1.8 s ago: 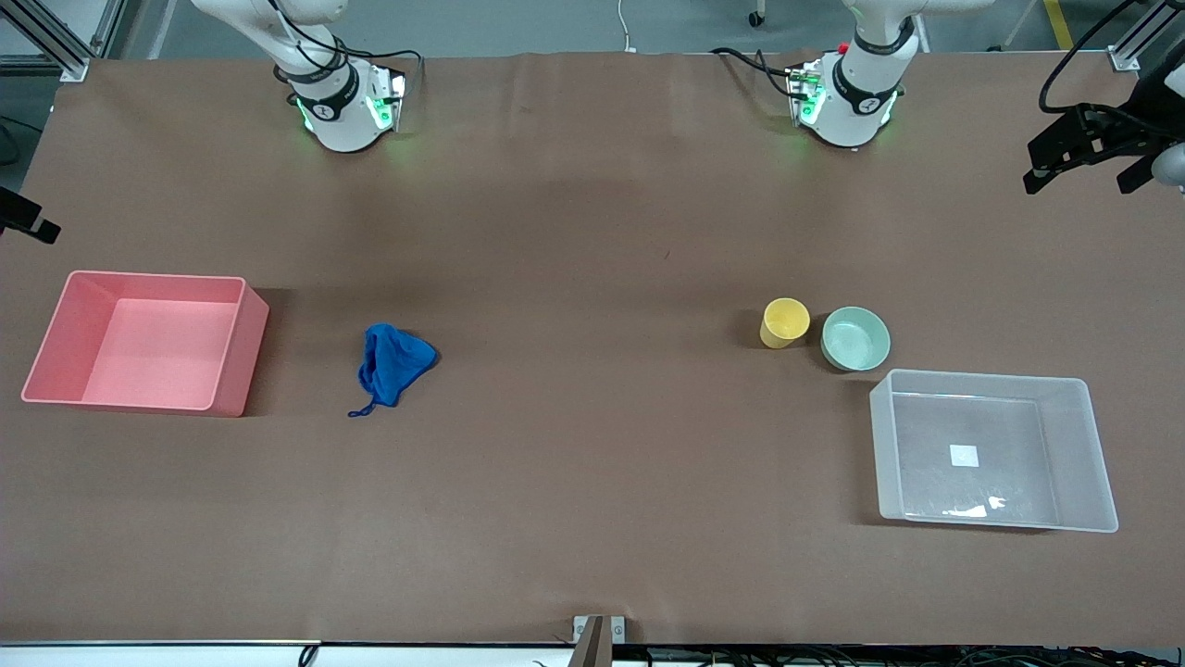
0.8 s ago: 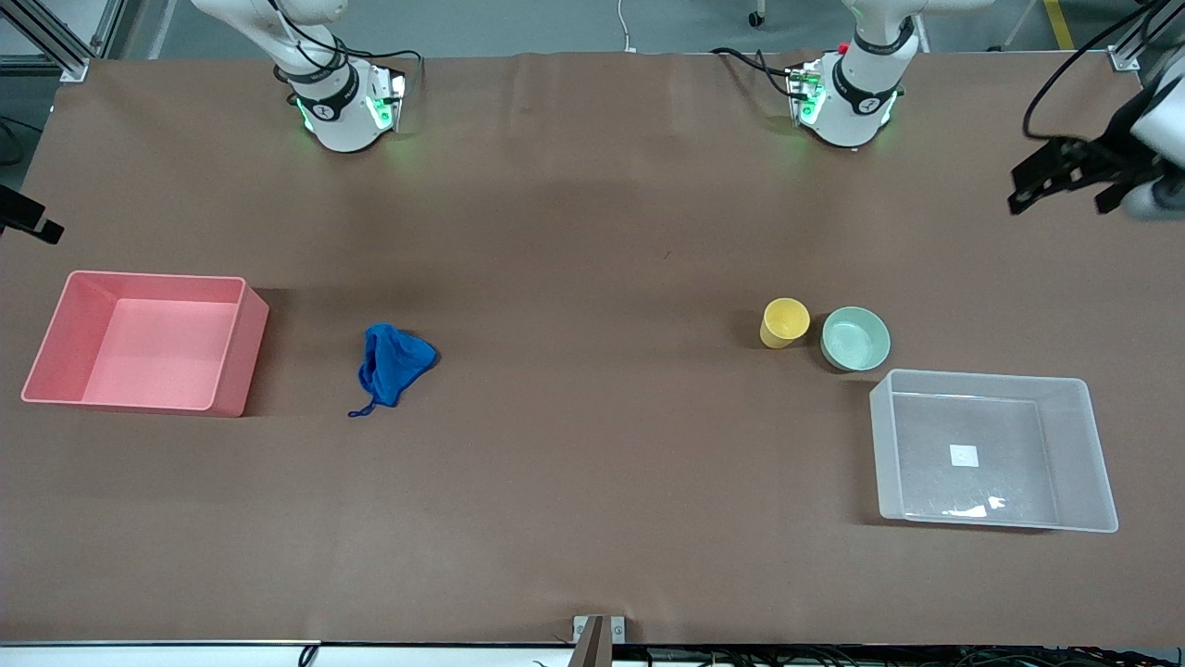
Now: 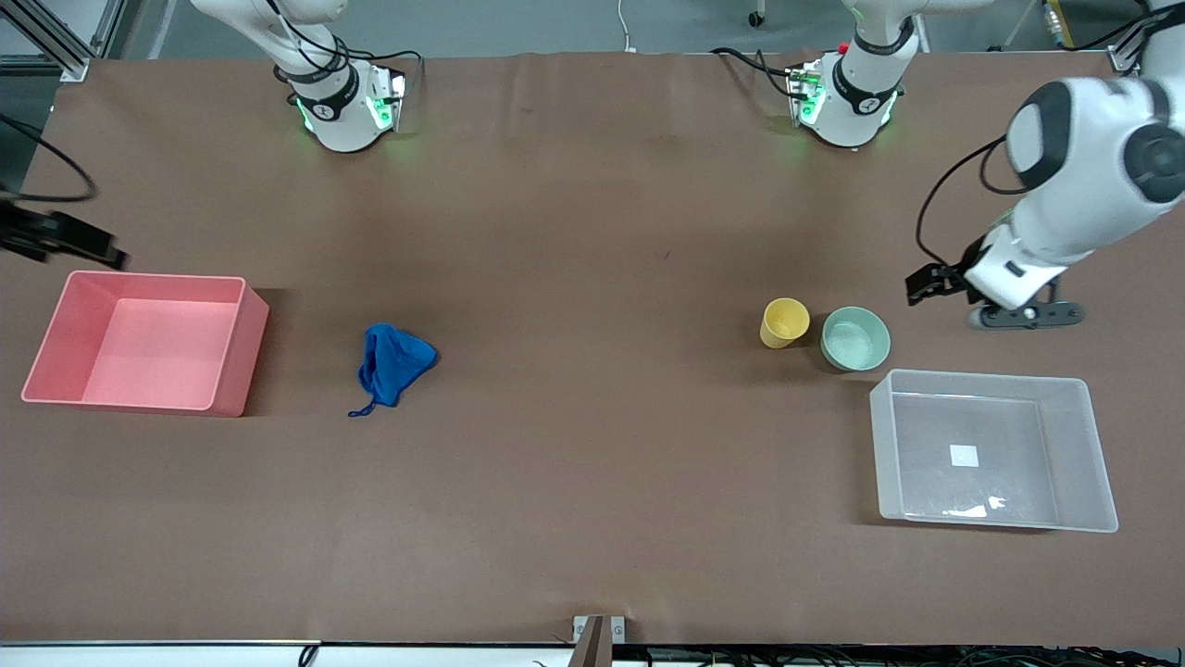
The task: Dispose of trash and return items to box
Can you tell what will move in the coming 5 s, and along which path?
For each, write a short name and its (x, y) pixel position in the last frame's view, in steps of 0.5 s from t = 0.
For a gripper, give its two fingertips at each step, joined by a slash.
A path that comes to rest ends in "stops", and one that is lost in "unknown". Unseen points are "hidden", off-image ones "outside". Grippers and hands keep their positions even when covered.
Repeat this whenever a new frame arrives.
blue cloth: (394, 365) (394, 365) (394, 365) (394, 366) (374, 360) (335, 349) (262, 343) (155, 343) (167, 351) (181, 355) (183, 356)
green bowl: (855, 339) (855, 339) (855, 339) (855, 333) (887, 349) (945, 385) (972, 414) (969, 436) (959, 447) stops
robot's left gripper: (910, 301)/(964, 299) (875, 326)/(920, 325) (859, 337)/(899, 336) (870, 336)/(876, 336) (905, 315)/(907, 315) (989, 353)/(992, 353) (1016, 428)/(1018, 428) (996, 443)/(998, 443) (981, 448)/(983, 448) (978, 462)/(1011, 460) (998, 411)/(1056, 412)
robot's right gripper: (61, 258)/(131, 265) (238, 310)/(300, 313) (340, 328)/(391, 329) (366, 337)/(403, 338) (389, 341)/(395, 341) (366, 328)/(368, 329) (199, 305)/(201, 306) (108, 315)/(111, 315) (141, 328)/(143, 328) (129, 328)/(163, 325) (50, 308)/(112, 312)

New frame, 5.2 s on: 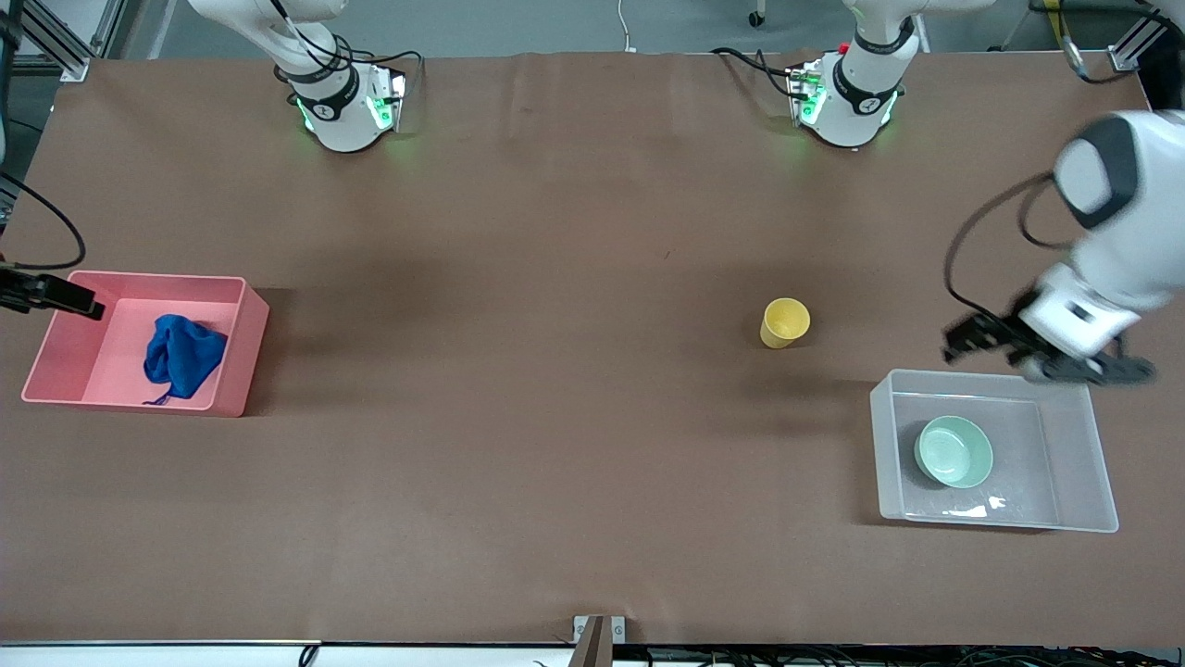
yellow cup: (785, 322) (785, 322) (785, 322) (784, 324) (799, 325) (882, 346) (915, 378) (948, 409) (971, 432) stops
robot's left gripper: (950, 360)/(1008, 363) (829, 312)/(880, 314) (788, 325)/(832, 327) (785, 324)/(812, 325) (806, 324)/(808, 324) (913, 353)/(915, 353) (1002, 423)/(1004, 423) (999, 433)/(1001, 433) (980, 432)/(984, 432) (981, 442)/(1017, 440) (1045, 389)/(1114, 392)
robot's right gripper: (31, 307)/(98, 313) outside/(68, 266) (14, 222)/(87, 237) (8, 223)/(83, 234) outside/(74, 233) stops

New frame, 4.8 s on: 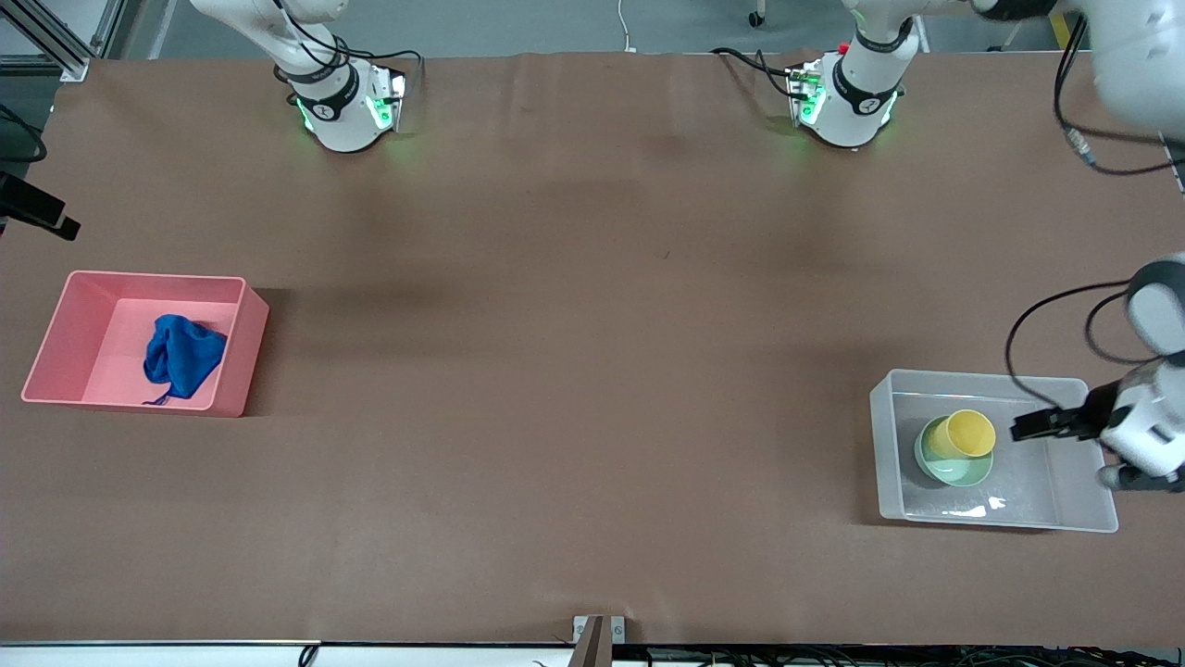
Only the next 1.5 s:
robot's left gripper: (1017, 433)/(1076, 432) (1040, 303)/(1116, 308) (1072, 172)/(1159, 179) (1070, 192)/(1157, 197)

